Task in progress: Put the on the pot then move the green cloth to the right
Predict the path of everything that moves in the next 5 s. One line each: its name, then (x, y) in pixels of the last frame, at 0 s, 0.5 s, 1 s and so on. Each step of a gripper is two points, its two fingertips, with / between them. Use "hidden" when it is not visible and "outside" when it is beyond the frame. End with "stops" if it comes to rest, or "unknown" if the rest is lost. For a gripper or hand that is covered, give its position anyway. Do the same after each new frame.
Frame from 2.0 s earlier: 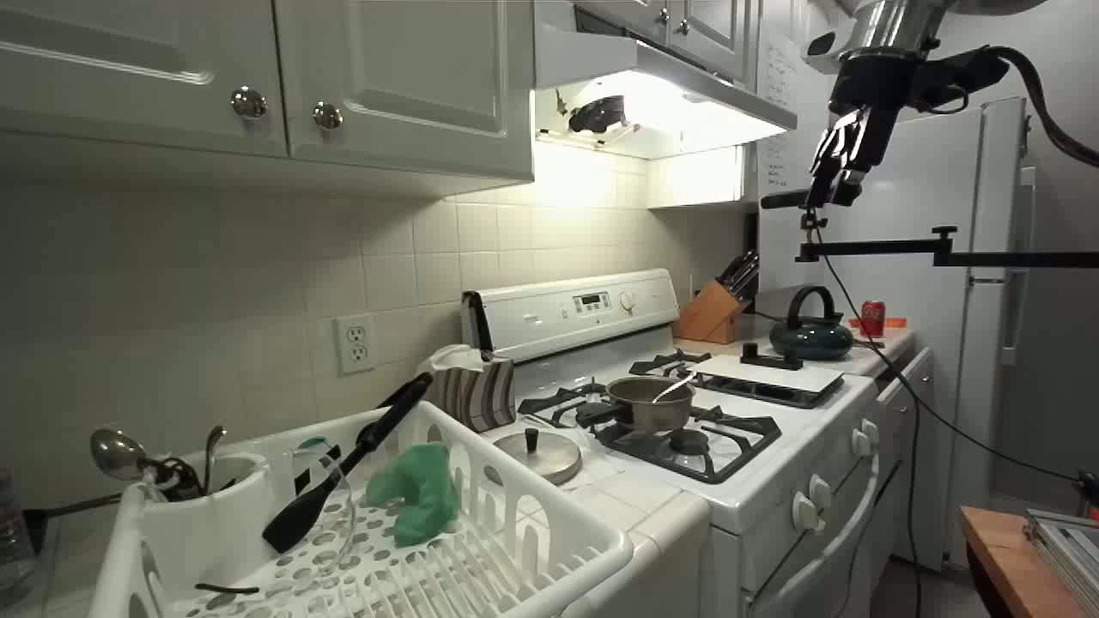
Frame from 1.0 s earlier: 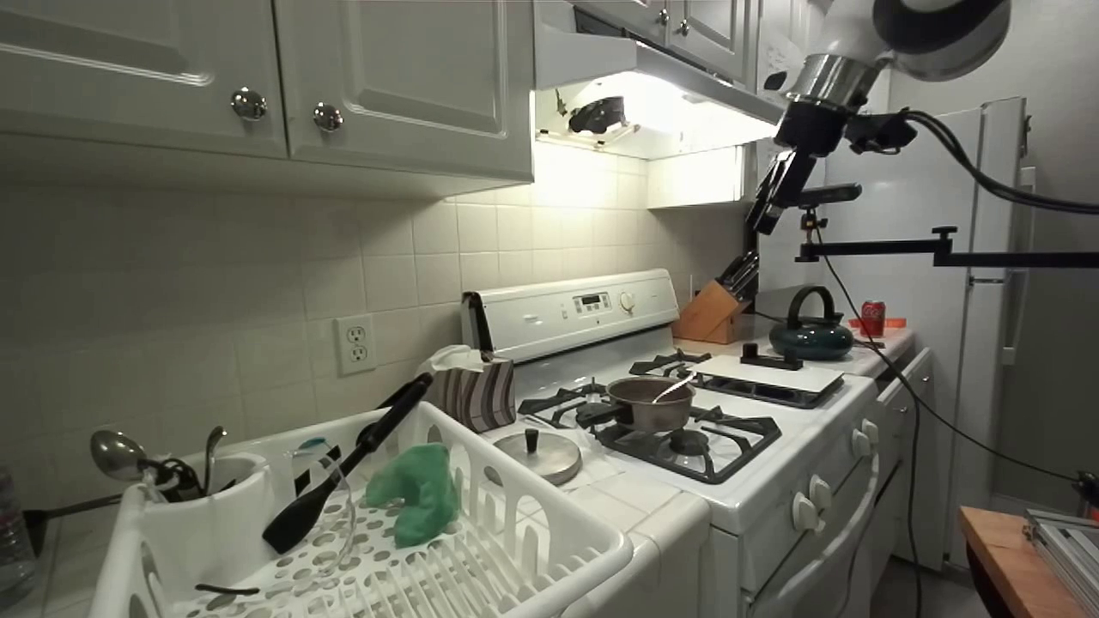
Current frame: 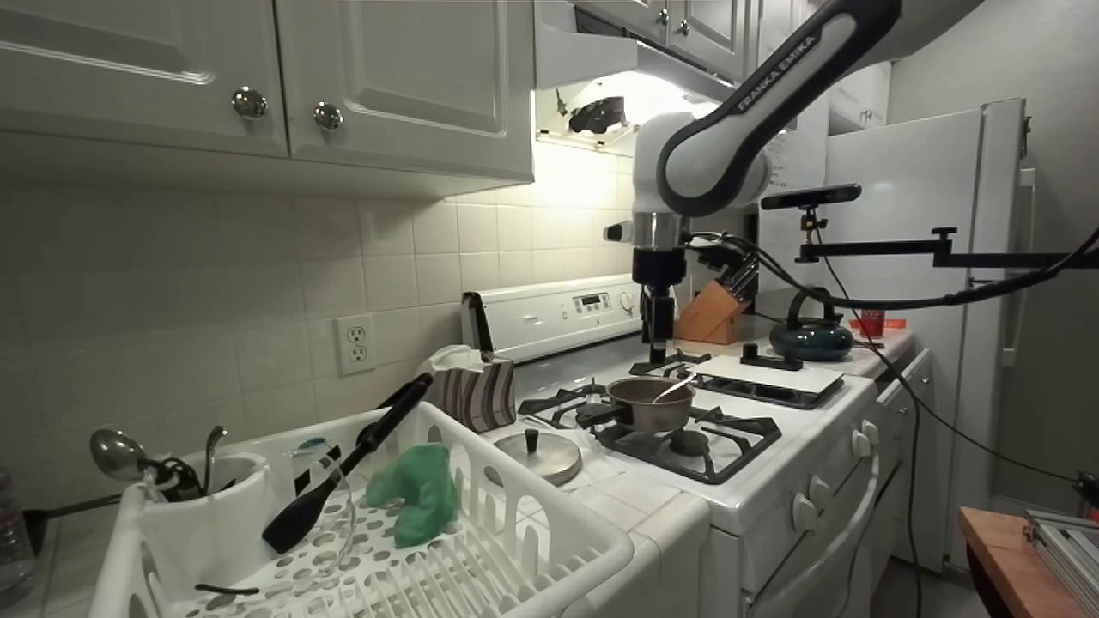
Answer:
silver lid with black knob: (534, 457) (534, 457) (534, 457) (534, 457) (534, 457) (534, 457) (534, 457) (531, 452) (521, 437) (541, 415) (585, 391)
gripper: (649, 343)/(657, 362) (618, 366)/(626, 387) (614, 367)/(620, 388) (568, 380)/(578, 402) (548, 412)/(565, 432) (538, 426)/(555, 443) (526, 432)/(539, 445) (527, 439)/(532, 444) (513, 420)/(519, 425) (530, 409)/(535, 415) (588, 367)/(589, 373)

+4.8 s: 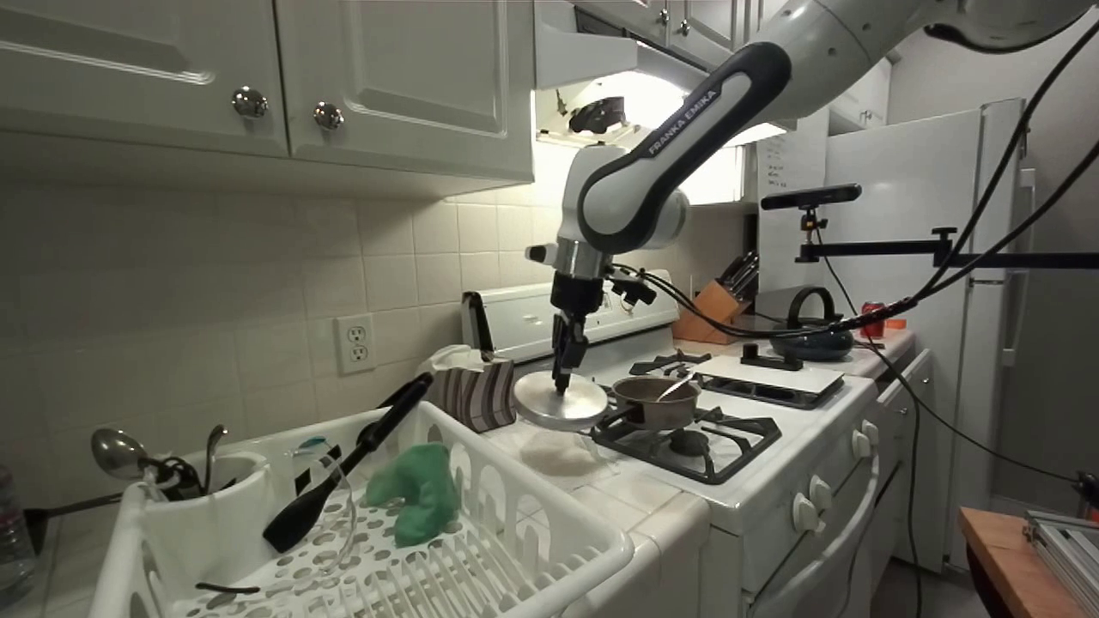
silver lid with black knob: (560, 400) (623, 378) (678, 359) (676, 362) (673, 365) (669, 367) (664, 368) (658, 374) (653, 379) stops
gripper: (560, 379)/(562, 386) (643, 364)/(642, 370) (681, 338)/(676, 340) (661, 336)/(657, 336) (671, 353)/(666, 353) (671, 348)/(666, 350) (665, 354)/(660, 357) (660, 355)/(654, 359) (652, 365)/(647, 369) (650, 366)/(642, 374) (626, 358)/(616, 374)

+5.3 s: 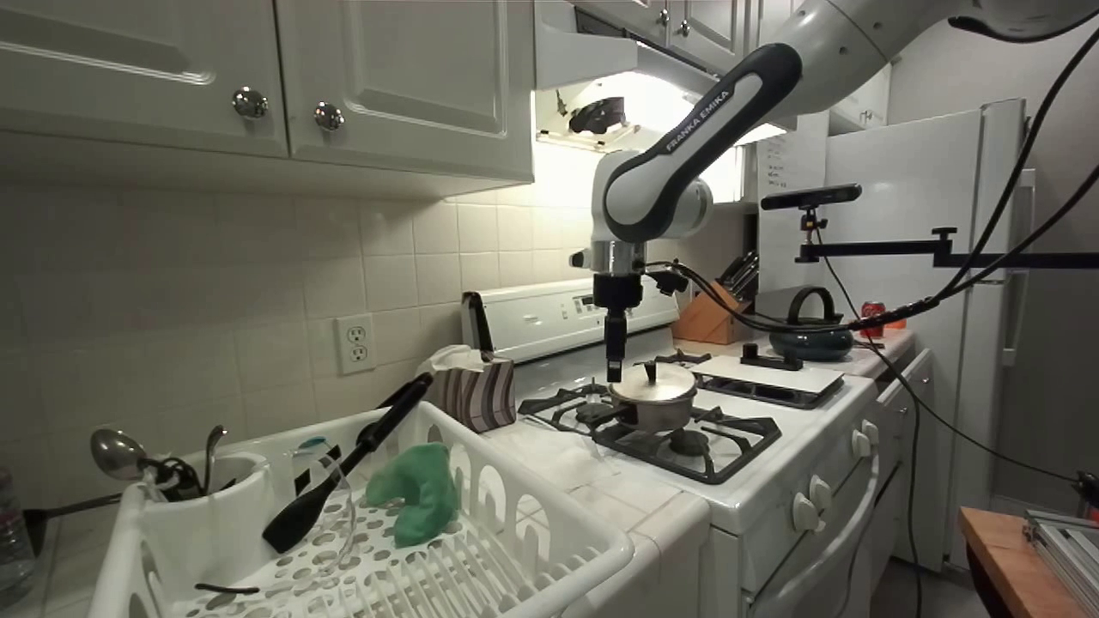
silver lid with black knob: (653, 383) (653, 383) (653, 383) (653, 383) (653, 383) (655, 383) (657, 381) (669, 382) (682, 382) (695, 383) (716, 377)
small metal pot with black handle: (651, 405) (651, 405) (651, 405) (651, 405) (651, 405) (653, 405) (656, 404) (667, 405) (679, 408) (691, 410) (712, 403)
gripper: (614, 366)/(614, 382) (621, 386)/(644, 399) (629, 392)/(666, 394) (617, 399)/(654, 400) (605, 407)/(641, 410) (609, 416)/(634, 419) (614, 414)/(623, 415) (611, 414)/(619, 416) (610, 421)/(618, 424) (634, 417)/(641, 420) (657, 402)/(663, 406)

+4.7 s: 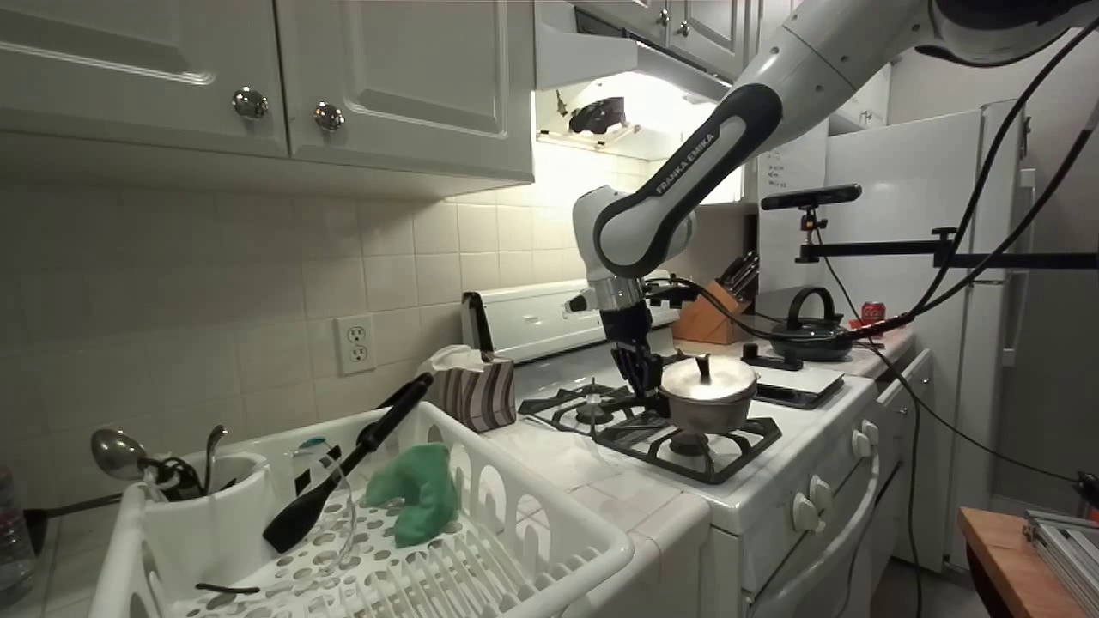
gripper: (644, 405)/(651, 408) (662, 405)/(668, 408) (664, 404)/(671, 407) (663, 407)/(671, 410) (656, 404)/(678, 411) (611, 385)/(644, 399) (524, 348)/(544, 373) (469, 353)/(487, 382) (470, 356)/(488, 385) (452, 368)/(464, 400) (415, 394)/(425, 428)

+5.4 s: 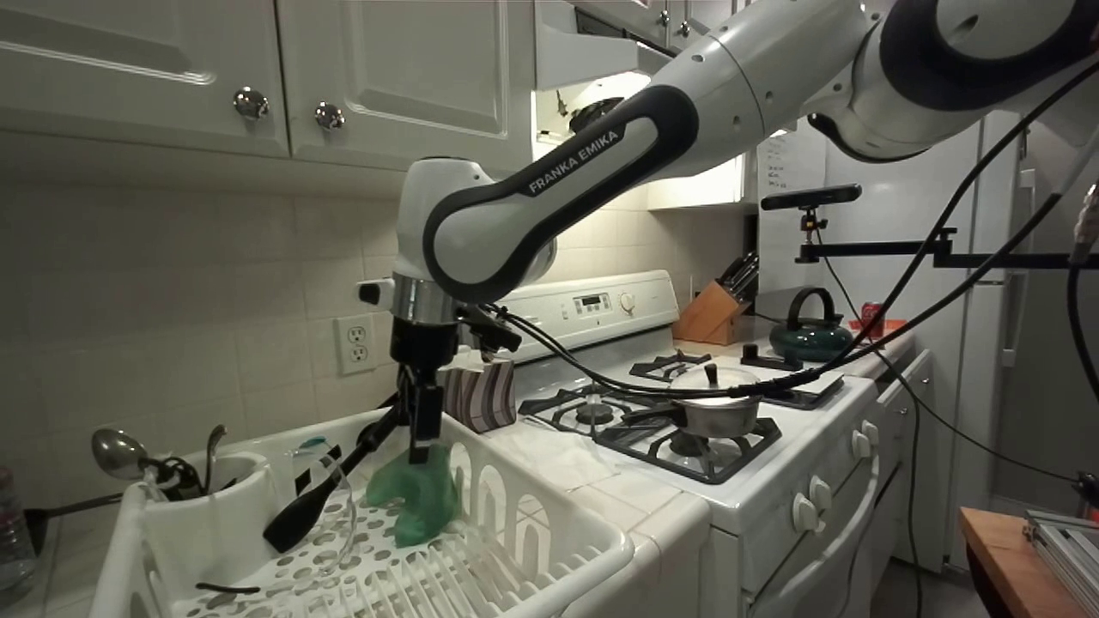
green cloth: (417, 493) (417, 493) (411, 492) (378, 482) (358, 450) (412, 376) (482, 357) (553, 342) (553, 370) (509, 442) (510, 451)
gripper: (407, 425)/(417, 459) (405, 451)/(412, 475) (403, 463)/(405, 469) (346, 440)/(346, 442) (317, 411)/(318, 413) (392, 328)/(392, 330) (542, 338)/(542, 340) (593, 314)/(593, 315) (548, 334)/(548, 336) (494, 411)/(494, 412) (503, 412)/(503, 414)

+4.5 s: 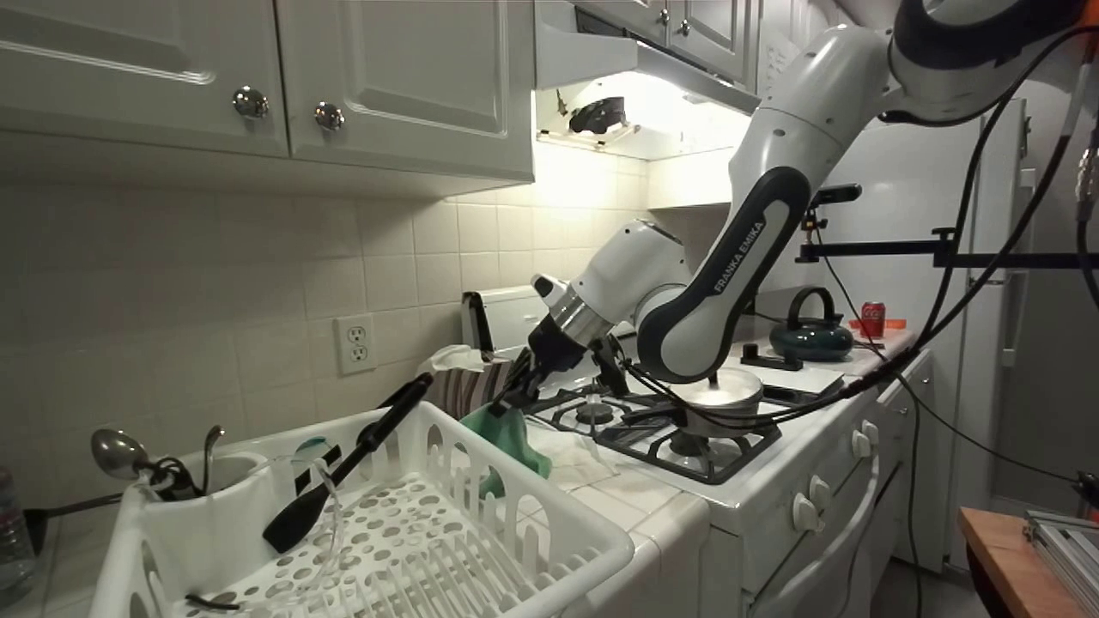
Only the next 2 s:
gripper: (493, 412)/(493, 413) (505, 412)/(504, 413) (509, 415)/(506, 425) (506, 413)/(500, 438) (526, 398)/(513, 428)

